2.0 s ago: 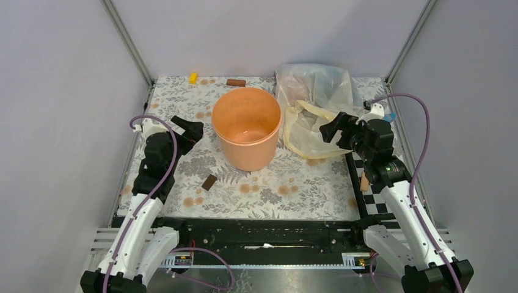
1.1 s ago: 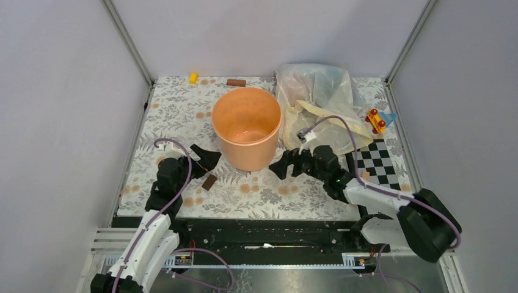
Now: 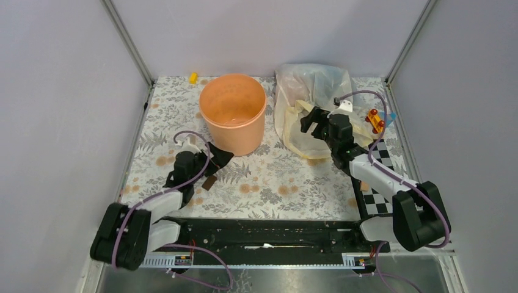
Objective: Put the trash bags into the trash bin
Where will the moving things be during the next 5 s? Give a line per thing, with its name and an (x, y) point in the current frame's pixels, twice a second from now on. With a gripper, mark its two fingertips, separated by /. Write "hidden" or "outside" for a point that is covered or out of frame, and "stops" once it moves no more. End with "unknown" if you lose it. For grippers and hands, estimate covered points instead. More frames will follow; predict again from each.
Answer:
orange trash bin: (233, 114) (235, 105) (235, 101) stops
clear bag with yellow rim: (319, 112) (319, 112) (320, 112) (322, 116) (322, 123) (322, 125) stops
robot's left gripper: (220, 162)/(232, 153) (224, 143)/(237, 135) (222, 135)/(238, 128) (236, 145)/(253, 143) (265, 137)/(282, 142) (290, 130)/(309, 143) (302, 122)/(316, 133) (305, 119)/(305, 119) (297, 109)/(297, 109) (298, 117)/(298, 117) (300, 115)/(300, 115)
robot's right gripper: (302, 119)/(321, 124) (306, 124)/(320, 128) (282, 132)/(291, 131) (283, 155)/(283, 155) (296, 161)/(315, 158) (332, 143)/(356, 150) (345, 143)/(368, 152) (324, 158)/(339, 160) (309, 156)/(309, 156) (294, 133)/(294, 133) (286, 143)/(286, 143)

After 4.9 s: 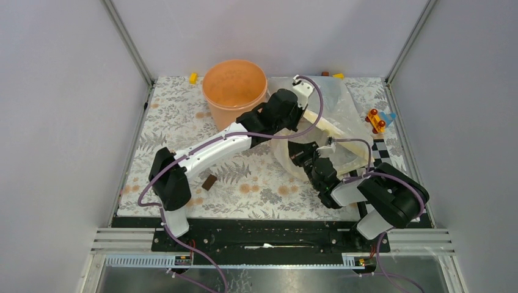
pink trash bag: hidden hidden hidden hidden hidden (305, 133) (309, 141) (322, 145) (346, 140) (320, 146) (293, 164)
robot's left gripper: (299, 116)/(299, 116) (302, 117)/(302, 117) (296, 122)/(296, 122) (293, 123)/(293, 123) (290, 123)/(290, 123) (288, 124)/(288, 124) (287, 126)/(287, 126) (293, 129)/(293, 129) (310, 115)/(310, 115) (298, 100)/(310, 105) (261, 121)/(280, 129)
robot's right gripper: (286, 140)/(286, 140) (286, 145)/(286, 145) (295, 115)/(295, 117) (295, 105)/(297, 117) (297, 105)/(298, 107) (312, 114)/(312, 114) (313, 125)/(313, 125) (326, 130)/(326, 130) (353, 132)/(353, 132) (323, 140)/(323, 140) (296, 157)/(309, 158)

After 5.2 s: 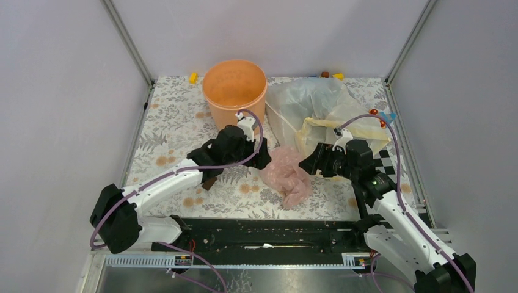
pink trash bag: (287, 176) (288, 177) (288, 170) (286, 162) (281, 161) (274, 163) (259, 167) (268, 167) (273, 167) (281, 156) (287, 147)
robot's left gripper: (253, 153)/(271, 159) (262, 159)/(279, 165) (270, 160)/(270, 160) (241, 154)/(241, 154) (235, 150)/(235, 150) (232, 152)/(232, 152) (210, 147)/(210, 147) (222, 151)/(222, 151) (223, 150)/(223, 150) (214, 145)/(232, 142) (253, 167)/(271, 175)
robot's right gripper: (299, 164)/(313, 164) (291, 185)/(304, 182) (300, 180)/(300, 180) (332, 156)/(332, 156) (311, 162)/(328, 163) (308, 161)/(308, 161) (298, 168)/(316, 166) (282, 155)/(300, 147) (271, 150)/(277, 145) (294, 134)/(294, 134) (302, 133)/(302, 133)

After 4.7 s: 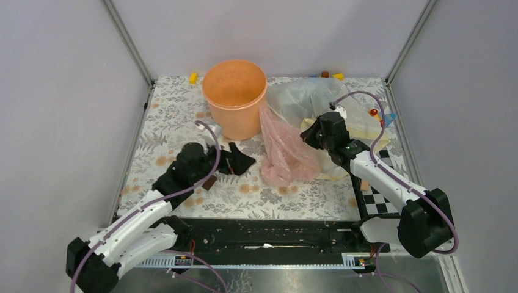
pink trash bag: (287, 147) (287, 147) (287, 147) (278, 144) (273, 145) (272, 145) (271, 143) (271, 137) (267, 125) (248, 100) (222, 86)
robot's left gripper: (238, 156)/(255, 159) (257, 168)/(277, 177) (271, 158)/(294, 165) (235, 163)/(241, 163) (237, 164)/(237, 164) (241, 163)/(241, 163) (236, 164)/(236, 164) (213, 163)/(213, 163) (219, 152)/(219, 152) (175, 103)/(175, 103) (172, 70)/(172, 70)
robot's right gripper: (302, 134)/(302, 134) (302, 133)/(302, 133) (302, 133)/(302, 133) (308, 133)/(308, 133) (291, 129)/(311, 131) (287, 163)/(307, 161) (294, 172)/(294, 172) (331, 148)/(331, 148) (324, 150)/(324, 150) (315, 102)/(315, 102) (251, 71)/(262, 71)

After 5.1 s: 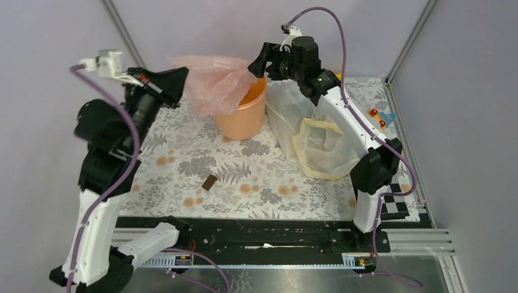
pink trash bag: (216, 83) (220, 87) (223, 88) (227, 83) (238, 75) (245, 77) (248, 80) (247, 77) (241, 68) (238, 67) (241, 76)
robot's left gripper: (187, 67)/(187, 67) (212, 58)/(212, 58) (230, 61)/(230, 61) (225, 61)/(235, 61) (196, 82)/(207, 79) (203, 94)/(211, 90) (198, 86)/(204, 82) (212, 86)/(215, 84) (187, 62)/(187, 62) (184, 70)/(184, 70) (201, 68)/(201, 68)
robot's right gripper: (249, 68)/(266, 69) (250, 85)/(267, 80) (232, 100)/(244, 80) (238, 78)/(238, 78) (262, 77)/(262, 77) (276, 90)/(276, 90) (279, 98)/(279, 98) (280, 100)/(280, 100) (291, 72)/(291, 72) (292, 69)/(294, 69) (279, 68)/(301, 59)

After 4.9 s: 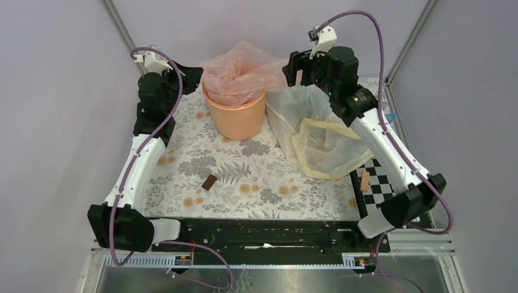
pink trash bag: (241, 75) (239, 81) (238, 85) (239, 73) (242, 73) (243, 89) (241, 88) (242, 90) (243, 90) (233, 83) (238, 83)
robot's left gripper: (201, 68)/(201, 68) (195, 67)/(195, 67) (202, 69)/(202, 69) (184, 43)/(184, 43) (188, 46)/(188, 46) (196, 63)/(196, 63) (202, 77)/(202, 77) (218, 71)/(218, 71) (234, 85)/(234, 85) (194, 69)/(194, 69) (174, 98)/(174, 98)
robot's right gripper: (283, 69)/(304, 62) (248, 70)/(248, 70) (226, 84)/(228, 83) (247, 74)/(249, 74) (260, 67)/(266, 65) (256, 71)/(272, 61) (272, 88)/(296, 77) (278, 87)/(278, 87) (245, 85)/(245, 85) (259, 81)/(259, 81) (278, 73)/(291, 71)

